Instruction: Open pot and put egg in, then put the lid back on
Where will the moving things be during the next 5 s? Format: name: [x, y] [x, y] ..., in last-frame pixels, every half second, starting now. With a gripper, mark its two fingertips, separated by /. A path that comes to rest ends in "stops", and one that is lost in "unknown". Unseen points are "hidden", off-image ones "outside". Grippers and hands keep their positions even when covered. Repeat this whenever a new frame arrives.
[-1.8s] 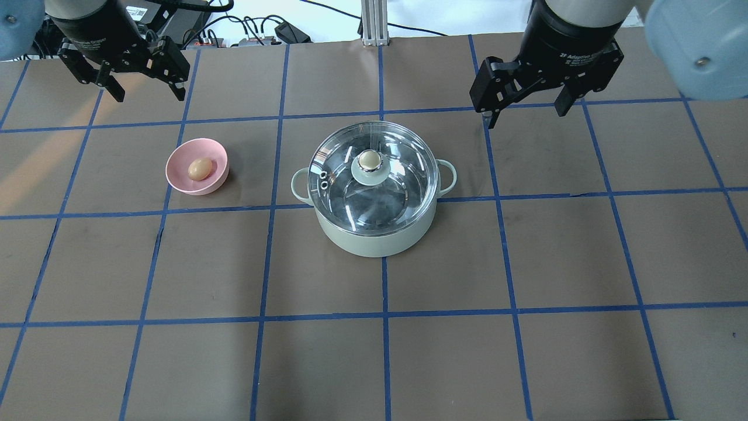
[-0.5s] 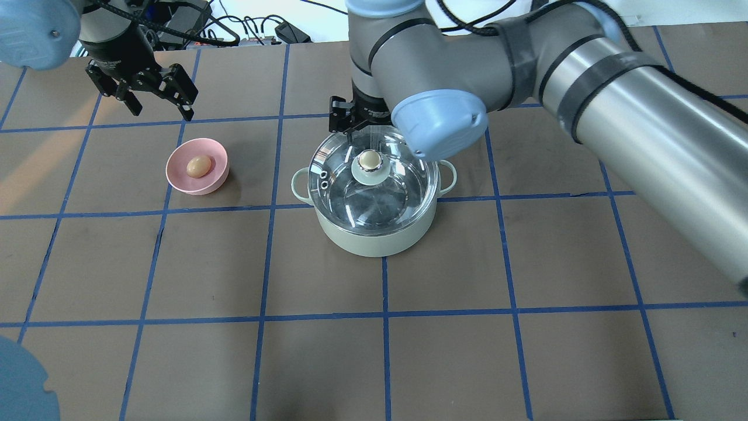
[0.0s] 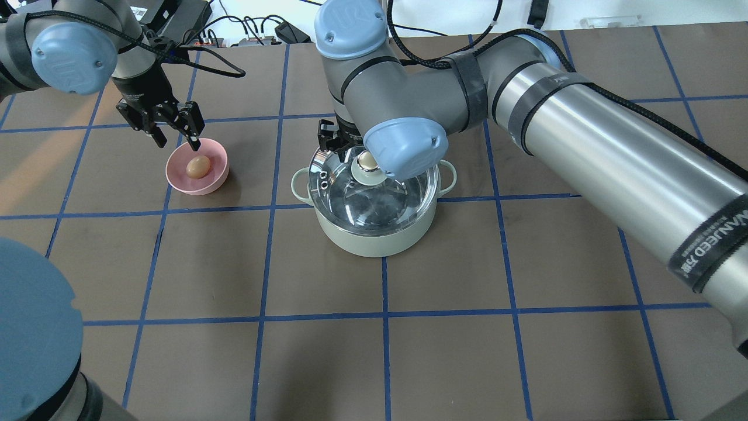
brown egg: [200, 168] [200, 168] [200, 168] [200, 168] [200, 168] [200, 168] [199, 167] [193, 160] [186, 152] [198, 135] [298, 136]
glass pot lid: [374, 178] [374, 178] [378, 173] [459, 155] [537, 138] [545, 144] stops
robot's left gripper: [166, 145]/[198, 148] [173, 157]/[201, 157] [181, 164]/[206, 163] [184, 168]/[208, 167] [186, 171]/[210, 170] [189, 173]/[213, 172] [193, 172]/[211, 172] [187, 166]/[205, 165] [177, 155]/[197, 153] [216, 133]/[239, 131] [292, 141]/[316, 140]
robot's right gripper: [345, 158]/[391, 161] [357, 163]/[386, 164] [361, 155]/[387, 156] [448, 117]/[476, 117] [522, 122]/[549, 119] [534, 130]/[559, 127] stops

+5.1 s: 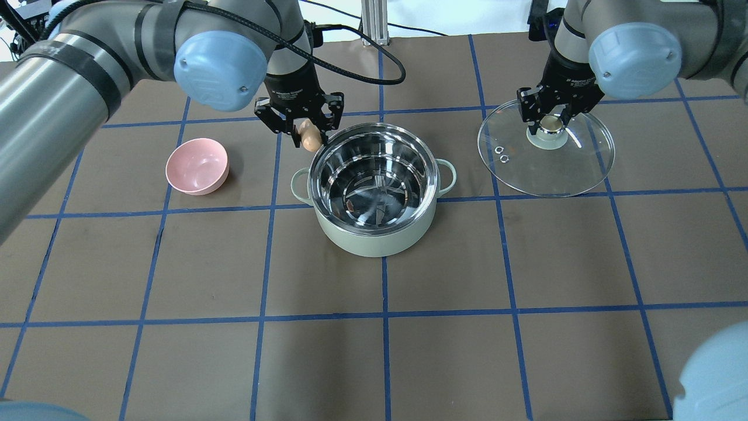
brown egg: [310, 137] [341, 151] [352, 156] [350, 168] [345, 175] stops
glass pot lid: [546, 147] [546, 148] [546, 149] [545, 148] [533, 134] [463, 147] [387, 166] [381, 174] [375, 177] [370, 182] [369, 182]
robot's left gripper: [298, 143]/[322, 142] [332, 157]/[355, 155] [344, 165]/[366, 163] [327, 153]/[368, 148] [251, 131]/[297, 129] [176, 109]/[229, 104] [134, 89]/[196, 86] [134, 80]/[195, 76] [150, 81]/[209, 74] [160, 81]/[218, 73] [158, 80]/[216, 73]
robot's right gripper: [534, 133]/[559, 130] [533, 134]/[559, 131] [533, 134]/[558, 131] [532, 134]/[557, 131] [525, 119]/[552, 116] [458, 120]/[487, 119] [376, 143]/[405, 142] [367, 156]/[394, 155] [362, 159]/[389, 159] [356, 166]/[383, 167] [356, 167]/[382, 168]

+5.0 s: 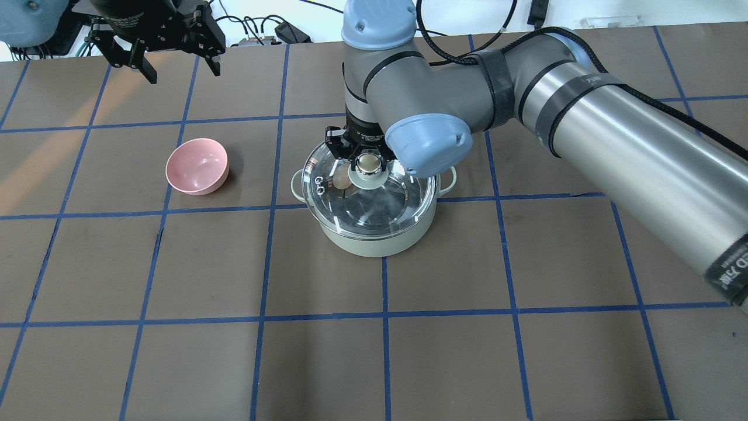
robot's left gripper: [157, 81]/[215, 73] [149, 81]/[208, 75] [151, 83]/[209, 78] [143, 82]/[202, 78] [145, 79]/[203, 76] [145, 80]/[203, 76] [146, 81]/[204, 78] [148, 82]/[205, 78] [151, 83]/[209, 79] [178, 82]/[233, 74] [183, 82]/[238, 74]
robot's right gripper: [357, 167]/[382, 168] [357, 163]/[383, 164] [357, 161]/[383, 162] [363, 160]/[388, 160] [356, 152]/[397, 151] [422, 111]/[475, 105] [486, 106]/[546, 98] [489, 110]/[549, 102] stops

